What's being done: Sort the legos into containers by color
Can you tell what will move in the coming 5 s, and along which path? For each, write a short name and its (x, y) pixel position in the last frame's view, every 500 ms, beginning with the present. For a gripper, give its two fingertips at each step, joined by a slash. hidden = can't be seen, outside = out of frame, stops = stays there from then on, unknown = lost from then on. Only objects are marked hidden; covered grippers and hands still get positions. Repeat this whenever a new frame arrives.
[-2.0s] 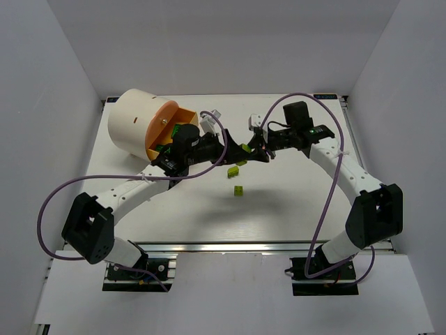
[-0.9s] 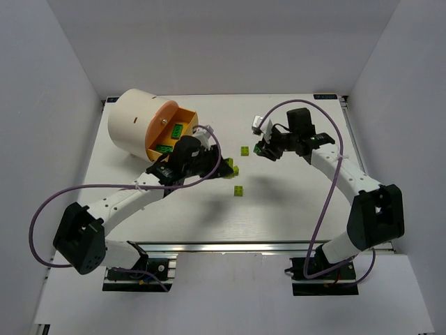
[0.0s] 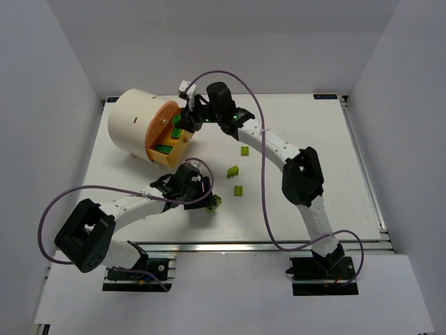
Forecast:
yellow drawer: (173, 137) (173, 137) (173, 137) (173, 137) (165, 135) (160, 134) stops
small dark green brick: (177, 119) (174, 129) hidden hidden hidden hidden hidden hidden hidden hidden hidden
robot's left gripper: (202, 206)/(216, 204) (203, 196)/(212, 195) (205, 174)/(205, 174) (188, 149)/(189, 149) (166, 146)/(179, 148) (159, 143)/(175, 146) (170, 145)/(170, 145) (162, 167)/(175, 163) (142, 185)/(155, 177) (139, 190)/(150, 180) (138, 192)/(150, 182)
robot's right gripper: (175, 125)/(178, 119) (173, 129)/(178, 118) (231, 95)/(231, 95) (269, 141)/(269, 141) (272, 142)/(272, 142) (272, 144)/(272, 144) (270, 148)/(270, 148) (219, 159)/(223, 152) (181, 143)/(190, 144) (169, 147)/(176, 148) (166, 150)/(172, 152)

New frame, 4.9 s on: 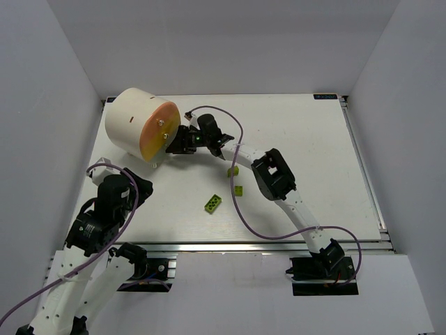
grey drawer: (165, 145) (165, 145) (169, 145) (178, 145) stops
long lime brick: (213, 204) (213, 204) (213, 204) (213, 204) (213, 204) (213, 204) (213, 203) (211, 199) (208, 191) hidden (183, 147)
robot's left gripper: (138, 192)/(150, 182) (140, 192)/(152, 182) (142, 190)/(154, 180) (156, 178)/(167, 171) (191, 175)/(197, 173) (210, 198)/(228, 199) (204, 195)/(221, 201) (210, 198)/(216, 201) (200, 161)/(207, 163) (176, 137)/(184, 139) (176, 137)/(188, 140)
robot's right gripper: (167, 151)/(173, 152) (165, 147)/(170, 148) (169, 148)/(172, 148) (191, 153)/(194, 154) (204, 154)/(208, 152) (252, 136)/(259, 130) (262, 149)/(269, 141) (265, 150)/(272, 143) (269, 155)/(269, 155) (265, 164)/(267, 159) (255, 175)/(256, 158)

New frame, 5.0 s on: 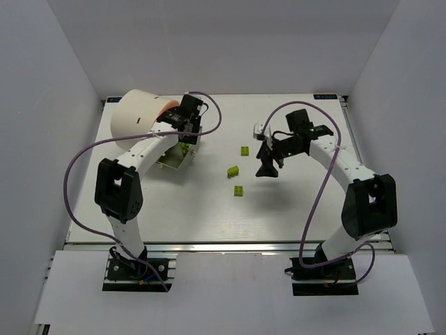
sloped lime brick: (233, 171) (233, 171) (227, 162) (223, 155) hidden (179, 158) stops
square lime brick: (245, 151) hidden hidden (245, 151) (245, 151) (245, 151) (245, 151) (245, 151) (244, 150) (209, 126) (187, 138)
robot's left gripper: (176, 137)/(188, 140) (178, 158)/(189, 157) (167, 177)/(178, 173) (162, 183)/(172, 179) (160, 186)/(171, 182) (167, 186)/(177, 182) (176, 186)/(185, 182) (178, 186)/(187, 182) stops
robot's right gripper: (255, 175)/(256, 158) (237, 177)/(231, 161) (232, 172)/(230, 168) (209, 143)/(208, 139) (182, 145)/(180, 136) (198, 130)/(198, 126) (242, 145)/(253, 136) (240, 154)/(255, 151) (242, 152)/(248, 150) (220, 136)/(224, 131) (175, 135)/(178, 127)

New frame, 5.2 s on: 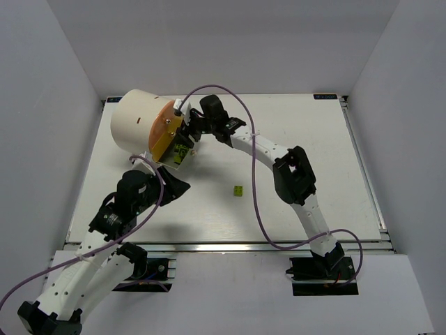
robot's left gripper: (180, 189)/(189, 185) (203, 184)/(205, 183) (233, 190)/(250, 189) (236, 188)/(252, 189) (241, 186)/(242, 187) (234, 180)/(249, 183) (236, 184)/(250, 188) (239, 185)/(247, 188) (235, 189)/(246, 192) (231, 184)/(238, 186) (186, 137)/(194, 137)
robot's right gripper: (176, 141)/(181, 127) (212, 113)/(212, 113) (269, 144)/(280, 139) (276, 142)/(287, 138) (276, 146)/(286, 142) (276, 146)/(286, 142) (276, 146)/(286, 142) (276, 146)/(286, 142) (276, 148)/(286, 144) (279, 150)/(281, 149) (268, 167)/(268, 167)

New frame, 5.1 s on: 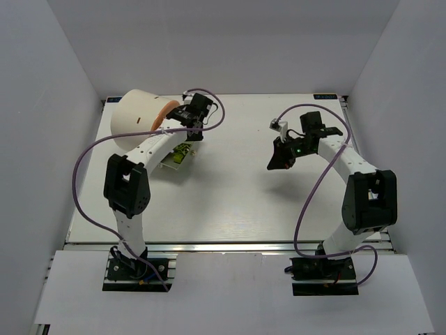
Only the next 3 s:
grey drawer: (180, 145) (180, 145) (180, 145) (174, 144) hidden hidden (164, 142)
robot's left gripper: (184, 138)/(192, 137) (176, 137)/(189, 137) (198, 142)/(198, 142) (190, 142)/(203, 144) (175, 140)/(193, 144) (170, 141)/(188, 146) (173, 139)/(193, 144)
robot's right gripper: (267, 168)/(267, 168) (258, 174)/(260, 170) (254, 169)/(254, 169) (257, 170)/(257, 170) stops

